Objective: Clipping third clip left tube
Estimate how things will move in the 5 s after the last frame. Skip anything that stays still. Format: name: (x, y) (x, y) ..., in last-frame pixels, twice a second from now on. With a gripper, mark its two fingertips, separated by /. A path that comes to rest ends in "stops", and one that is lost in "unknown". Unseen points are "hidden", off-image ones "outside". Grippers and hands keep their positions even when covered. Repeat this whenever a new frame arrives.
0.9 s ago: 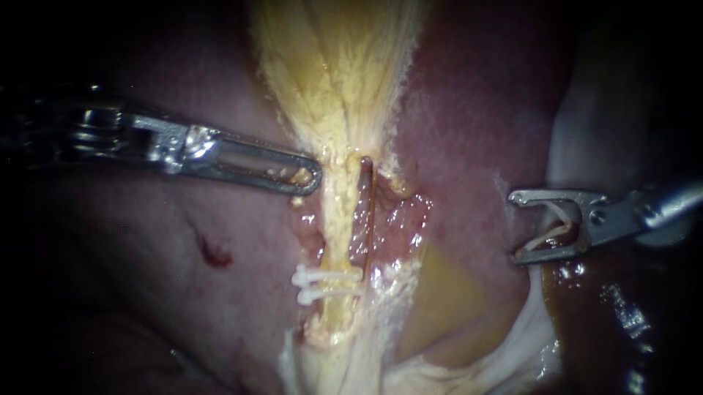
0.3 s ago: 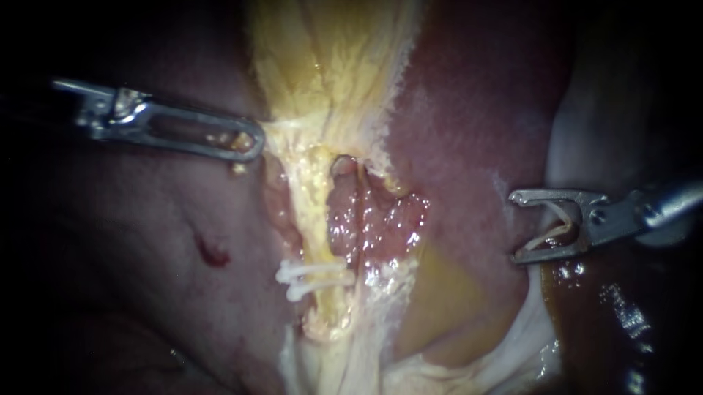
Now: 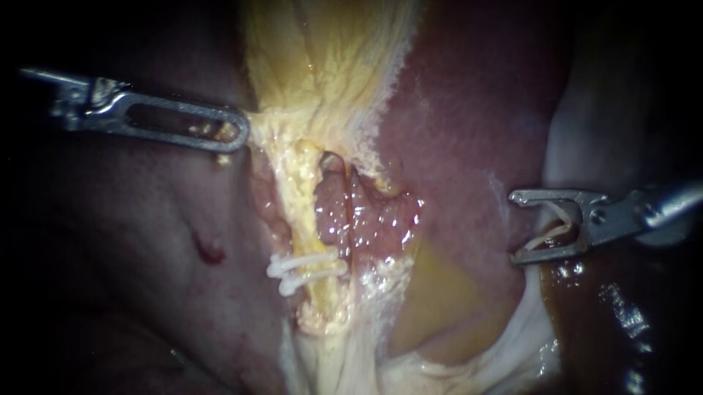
white surgical clip: (547, 227) (506, 232) (466, 237) (413, 242) (388, 246) (373, 242) (368, 238) (355, 241) (334, 249) (308, 257) (289, 261)
pale yellow tissue tube: (308, 236) (308, 236) (308, 236) (308, 236) (308, 236) (308, 236) (308, 236) (306, 236) (304, 237) (298, 238) (293, 239)
right gripper: (510, 197)/(513, 258) (469, 201)/(472, 266) (428, 205)/(432, 273) (373, 211)/(375, 280) (347, 216)/(347, 284) (335, 215)/(333, 278) (332, 213)/(329, 272) (321, 216)/(318, 276) (301, 223)/(296, 287) (269, 233)/(272, 292) (246, 238)/(253, 295)

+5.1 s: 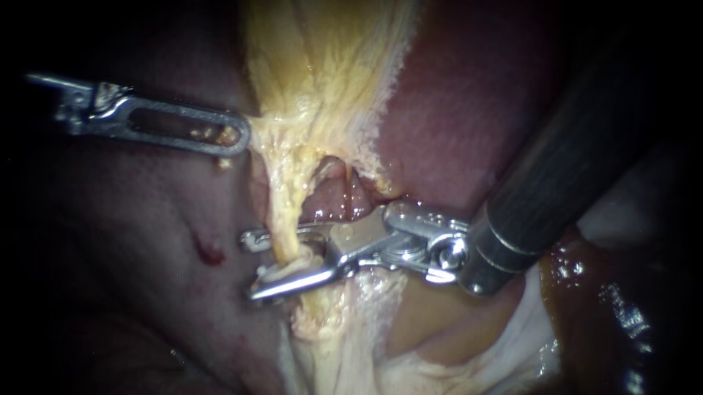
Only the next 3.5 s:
white surgical clip: (286, 261) (284, 240) (284, 232) (288, 229) (292, 225) (293, 227) stops
pale yellow tissue tube: (292, 239) (298, 237) (301, 236) (307, 235) (312, 234) stops
right gripper: (242, 239)/(249, 295) (240, 220)/(248, 274) (240, 213)/(249, 266) (244, 208)/(251, 260) (249, 203)/(254, 255) (252, 209)/(255, 252) (252, 220)/(254, 247) (252, 228)/(254, 244)

